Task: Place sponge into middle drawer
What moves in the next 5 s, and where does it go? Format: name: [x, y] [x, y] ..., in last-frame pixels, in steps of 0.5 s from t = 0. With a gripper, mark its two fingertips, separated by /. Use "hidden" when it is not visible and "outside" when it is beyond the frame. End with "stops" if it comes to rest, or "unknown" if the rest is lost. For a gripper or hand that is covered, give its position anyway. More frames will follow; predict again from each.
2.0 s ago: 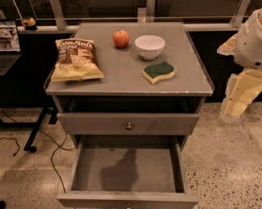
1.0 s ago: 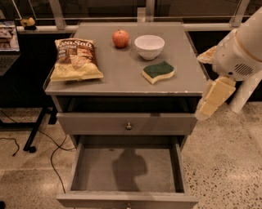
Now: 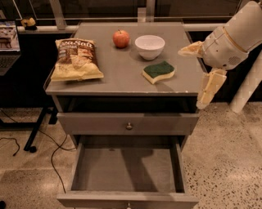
robot gripper: [179, 53]/[200, 107] [181, 53]/[197, 105] [183, 47]/[199, 96] [183, 39]/[200, 85] [175, 38]/[191, 81] [168, 40]/[183, 80] [160, 41]/[176, 80] [157, 43]/[172, 81] [158, 40]/[169, 80] [165, 40]/[178, 79] [163, 40]/[174, 80]

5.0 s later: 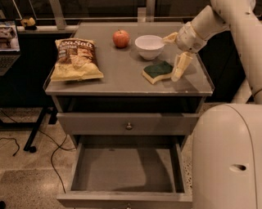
green and yellow sponge: [158, 72] [158, 72] [158, 72] [158, 72] [158, 73] [158, 74] [157, 75] [157, 76] [155, 72] [156, 64] [167, 54]
robot gripper: [163, 40]/[174, 80] [161, 43]/[172, 83] [161, 46]/[172, 85] [159, 50]/[171, 86] [156, 58]/[168, 88] [154, 65]/[167, 88] [154, 66]/[166, 87] [156, 67]/[165, 86] [155, 63]/[161, 81] [158, 54]/[162, 74] [169, 44]/[172, 67]

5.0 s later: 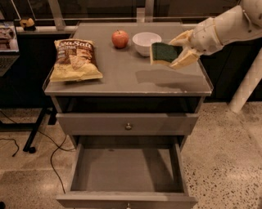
green and yellow sponge: [167, 54] [164, 71] [164, 80] [166, 85] [165, 98] [158, 113] [154, 119] [152, 123] [149, 131] [149, 141] [149, 154]
robot gripper: [169, 44]/[172, 67] [167, 60]/[170, 84] [167, 68]/[170, 94] [169, 73]/[172, 100] [169, 84]/[170, 114] [163, 101]/[160, 129] [159, 107]/[155, 134] [157, 112]/[153, 138] [154, 121]/[149, 145] [154, 133]/[148, 154] [154, 146]/[149, 166]

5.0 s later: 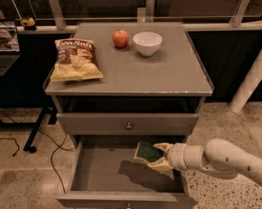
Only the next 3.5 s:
green and yellow sponge: [149, 154] [147, 156] [147, 160] [147, 163] [148, 167] stops
robot gripper: [154, 146]/[149, 166] [153, 148]/[148, 168] [153, 152]/[148, 171] [153, 157]/[147, 174] [154, 162]/[147, 178] stops

